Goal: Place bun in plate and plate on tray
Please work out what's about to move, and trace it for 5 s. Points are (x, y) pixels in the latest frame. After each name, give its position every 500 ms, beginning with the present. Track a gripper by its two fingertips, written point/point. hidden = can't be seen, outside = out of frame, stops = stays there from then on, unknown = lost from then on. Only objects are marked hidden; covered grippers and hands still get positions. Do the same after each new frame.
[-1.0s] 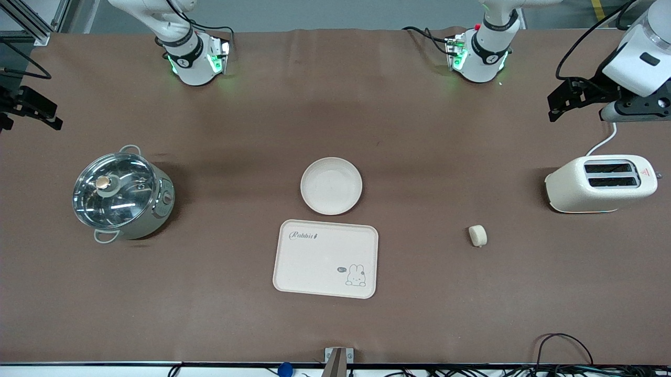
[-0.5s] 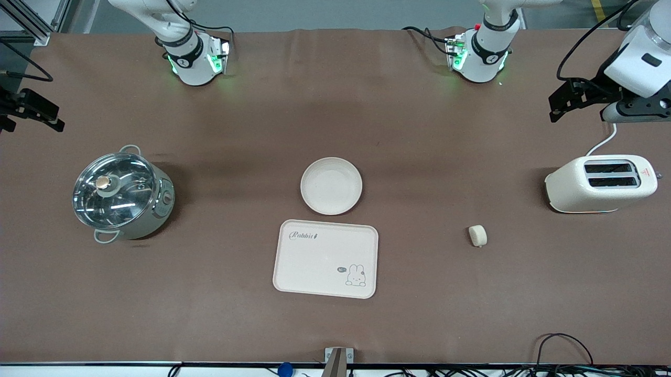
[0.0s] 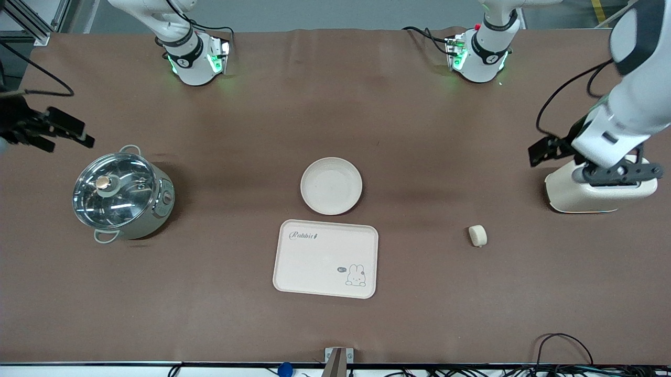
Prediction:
small white bun: (478, 236) (478, 236) (478, 236) (478, 236) (472, 236) (400, 211) (348, 188) hidden (337, 186) (338, 188) (330, 220)
round cream plate: (331, 185) (331, 185) (331, 185) (331, 185) (331, 185) (331, 185) (331, 185) (331, 185) (331, 185) (332, 187) (324, 219)
robot's left gripper: (533, 164)/(573, 162) (502, 204)/(534, 198) (478, 228)/(505, 221) (468, 237)/(490, 231) (466, 238)/(474, 235) (398, 214)/(406, 211) (350, 193)/(358, 188) (330, 189)/(342, 181) (355, 211)/(378, 194) (444, 212)/(476, 197) (516, 179)/(555, 168)
robot's right gripper: (58, 150)/(94, 146) (157, 194)/(188, 190) (222, 197)/(250, 196) (264, 202)/(289, 204) (287, 190)/(312, 190) (289, 189)/(313, 189) (292, 189)/(312, 189) (294, 187)/(309, 188) (299, 187)/(304, 187) (302, 185)/(303, 185) (296, 191)/(297, 191)

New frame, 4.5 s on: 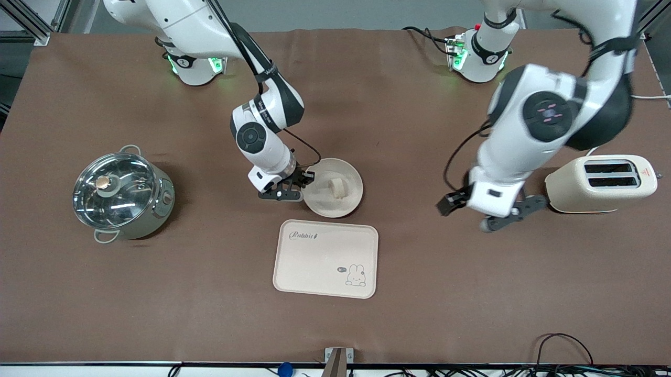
small white bun: (338, 188) (330, 220) (322, 252) (330, 257) stops
round cream plate: (332, 187) (324, 219) (316, 251) (324, 256) stops
robot's left gripper: (444, 212)/(475, 197) (516, 179)/(555, 168) (557, 140)/(604, 139) (562, 117)/(608, 118) (558, 116)/(603, 118) (559, 118)/(603, 119) (562, 118)/(607, 119) stops
robot's right gripper: (302, 185)/(303, 185) (296, 191)/(297, 191) (283, 242)/(284, 243) (293, 249)/(295, 249) (294, 252)/(295, 252) (287, 253)/(301, 255) (272, 254)/(297, 260) (205, 259)/(230, 270) (98, 221)/(126, 229) (16, 164)/(57, 169) (0, 119)/(47, 122)

